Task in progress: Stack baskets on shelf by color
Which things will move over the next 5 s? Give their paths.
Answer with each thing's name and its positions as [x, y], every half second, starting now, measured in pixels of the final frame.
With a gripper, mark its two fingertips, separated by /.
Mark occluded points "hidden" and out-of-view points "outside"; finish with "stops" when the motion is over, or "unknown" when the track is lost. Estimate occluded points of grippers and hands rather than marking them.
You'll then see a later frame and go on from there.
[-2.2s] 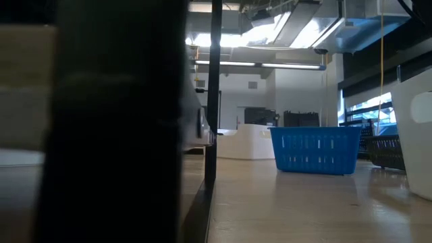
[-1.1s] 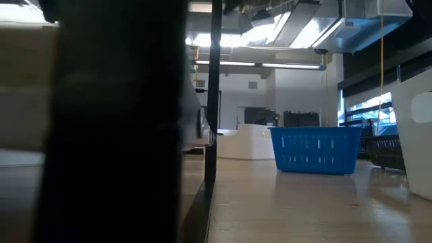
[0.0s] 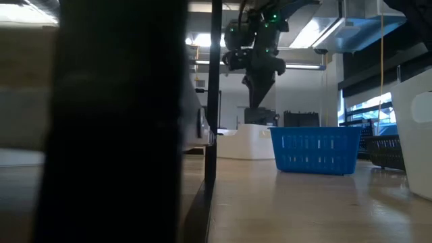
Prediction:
white plastic basket: [242, 142] [242, 142] [242, 142] [241, 142] [242, 142] [249, 135] [249, 105] [236, 62] [218, 27] [184, 12] [182, 18]
right gripper: [252, 111]/[255, 111] [253, 116]/[256, 116] [252, 121]/[256, 121] [250, 128]/[253, 127] [246, 134]/[250, 132] [242, 129]/[244, 128] [235, 100]/[238, 99] [227, 72]/[229, 71] outside outside outside

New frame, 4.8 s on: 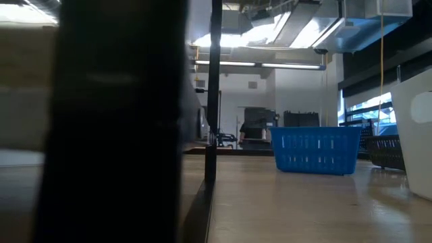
white plastic basket: [179, 14] [186, 24] [200, 19] [201, 24] [202, 24] [202, 24] [202, 24] [203, 25] [205, 26] [207, 25] [206, 18]

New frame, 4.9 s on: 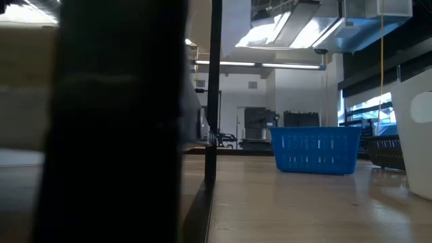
white plastic basket: [209, 19] [192, 17] hidden hidden hidden hidden hidden hidden hidden hidden hidden
shelf with black metal frame: [111, 115] [111, 115] [155, 110] [200, 104] [225, 99] [222, 93] [219, 86] stops

